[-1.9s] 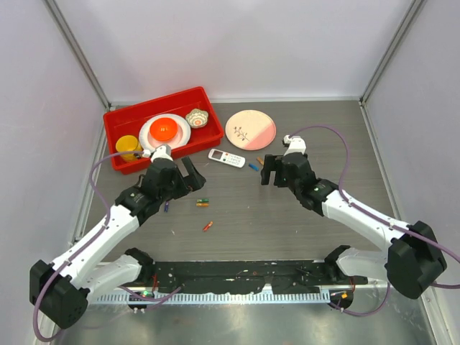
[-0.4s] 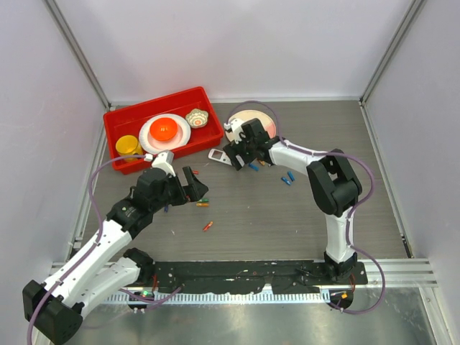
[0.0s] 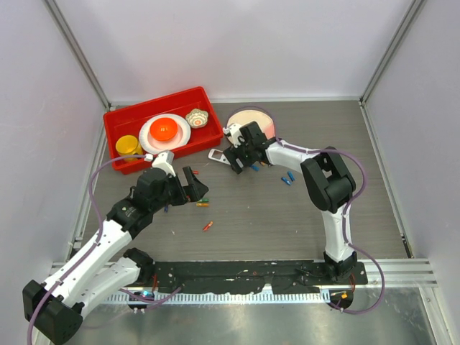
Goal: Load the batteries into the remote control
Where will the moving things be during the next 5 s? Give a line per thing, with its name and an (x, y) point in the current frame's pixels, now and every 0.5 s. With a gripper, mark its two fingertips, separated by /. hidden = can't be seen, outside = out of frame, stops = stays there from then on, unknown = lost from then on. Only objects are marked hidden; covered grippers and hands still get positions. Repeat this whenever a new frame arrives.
white remote control: (226, 158) (226, 158) (227, 160) (231, 183) hidden hidden (241, 190) stops
robot's left gripper: (185, 192)/(207, 188) (185, 192)/(207, 188) (185, 192)/(207, 188) (185, 190)/(205, 186) (180, 188)/(199, 181) (178, 189)/(198, 181) (183, 190)/(207, 184) (221, 183)/(246, 184) (231, 183)/(255, 186) (228, 183)/(250, 185) (231, 185)/(250, 186)
robot's right gripper: (233, 169)/(247, 157) (230, 168)/(241, 157) (230, 171)/(240, 163) (223, 193)/(235, 189) (240, 202)/(253, 204) (235, 201)/(250, 203) (242, 186)/(268, 189) (269, 191)/(295, 192) (269, 195)/(294, 194) (270, 198)/(295, 196) (270, 198)/(295, 197)

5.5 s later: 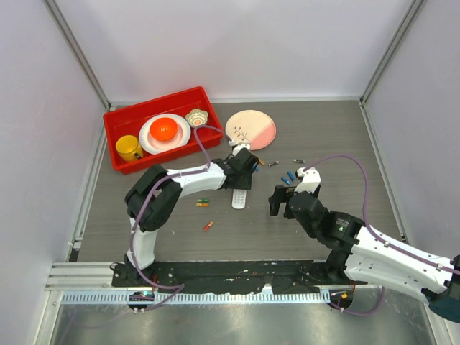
white remote control: (240, 190) (225, 174) (230, 175) (229, 173) (229, 174) (229, 176) (232, 176) (240, 184) stops
robot's left gripper: (236, 185)/(247, 186) (224, 167)/(232, 165) (230, 165)/(233, 165) (229, 162)/(230, 163) (229, 162)/(230, 164) (230, 163)/(230, 165) (225, 163)/(229, 167) (227, 169)/(240, 172) (230, 176)/(244, 177) (237, 179)/(248, 180) (240, 179)/(249, 179)
robot's right gripper: (270, 199)/(295, 197) (252, 189)/(271, 188) (235, 190)/(244, 187) (230, 190)/(234, 186) (227, 189)/(228, 187) (227, 190)/(225, 188) (232, 198)/(234, 193) (240, 202)/(251, 195) (244, 202)/(255, 194) stops

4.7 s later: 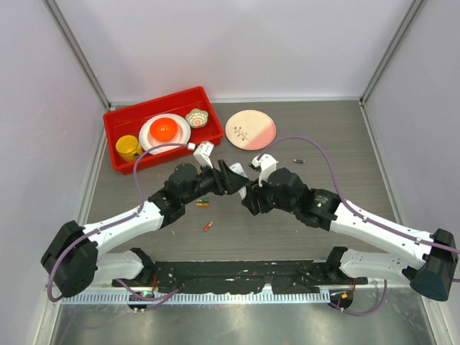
white remote control: (242, 184) (242, 184) (239, 184) (229, 184) (223, 187) (223, 186) (221, 190) (221, 193) stops
white battery cover: (246, 194) (246, 194) (243, 194) (234, 194) (229, 196) (229, 195) (227, 199) (226, 202) stops
robot's left gripper: (238, 179)/(248, 179) (243, 178)/(248, 178) (241, 177)/(245, 177) (227, 176)/(231, 177) (222, 179)/(227, 180) (220, 179)/(225, 179) (219, 182)/(224, 182) (218, 186)/(223, 186) stops
robot's right gripper: (244, 202)/(255, 194) (244, 203)/(255, 195) (241, 202)/(260, 190) (251, 198)/(270, 195) (248, 195)/(260, 198) (240, 196)/(248, 199) (234, 196)/(239, 199) (232, 198)/(237, 201) (231, 199)/(235, 203) stops

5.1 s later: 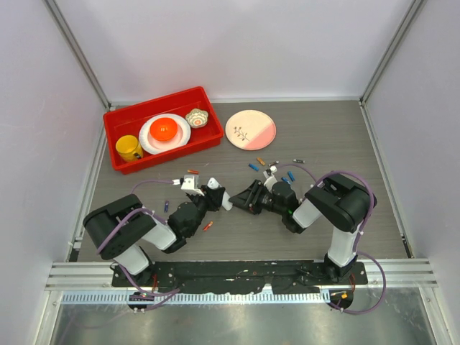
white battery cover: (226, 203) (226, 203) (226, 203) (226, 203) (226, 203) (227, 203) (228, 203) (228, 203) (230, 203) (233, 204) (238, 205)
robot's right gripper: (229, 200)/(233, 203) (229, 200)/(234, 204) (229, 200)/(233, 204) (229, 201)/(232, 204) (230, 202)/(232, 204) (230, 203)/(232, 205) (231, 203)/(232, 205) (232, 204)/(234, 206) (234, 205)/(236, 206) (237, 205)/(239, 207) (244, 202)/(248, 205)

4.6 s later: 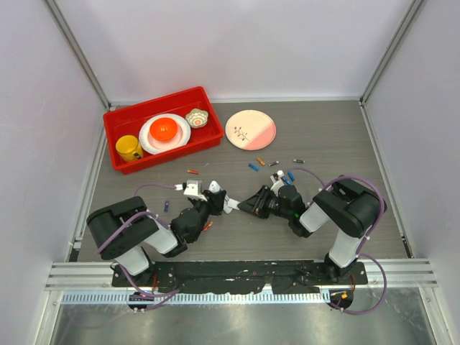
white remote control: (221, 197) (217, 186) (213, 181) (211, 207) (209, 217) (208, 220) (208, 219) (212, 218) (214, 216) (212, 215) (211, 215)
robot's left gripper: (219, 189)/(225, 190) (210, 188)/(216, 189) (210, 172)/(215, 172) (212, 197)/(215, 198) (210, 209)/(214, 209) (209, 211)/(213, 211) (209, 210)/(213, 211) (214, 209)/(217, 209) (215, 206)/(217, 207) (213, 206)/(215, 207) (211, 205)/(213, 206)
robot's right gripper: (238, 205)/(240, 207) (244, 194)/(250, 197) (270, 170)/(288, 172) (263, 170)/(278, 169) (248, 166)/(259, 162) (248, 167)/(257, 163) (250, 168)/(256, 166) (261, 175)/(262, 175) (265, 184)/(266, 184) (263, 181)/(264, 181) (253, 182)/(254, 181)

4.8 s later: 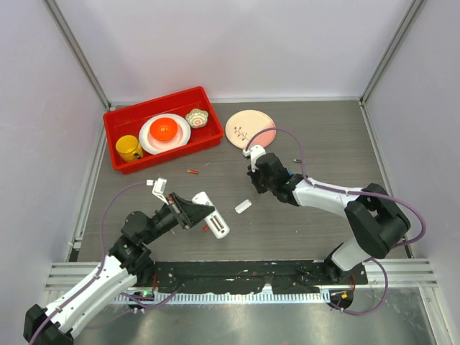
robot's right gripper: (255, 181)/(256, 180) (255, 186)/(255, 185) (255, 190)/(256, 187) (246, 183)/(261, 167) (246, 176)/(267, 177) (248, 187)/(269, 189) (251, 188)/(265, 189) (250, 188)/(262, 188) (252, 187)/(257, 176) (263, 202)/(266, 191) (262, 205)/(265, 194)

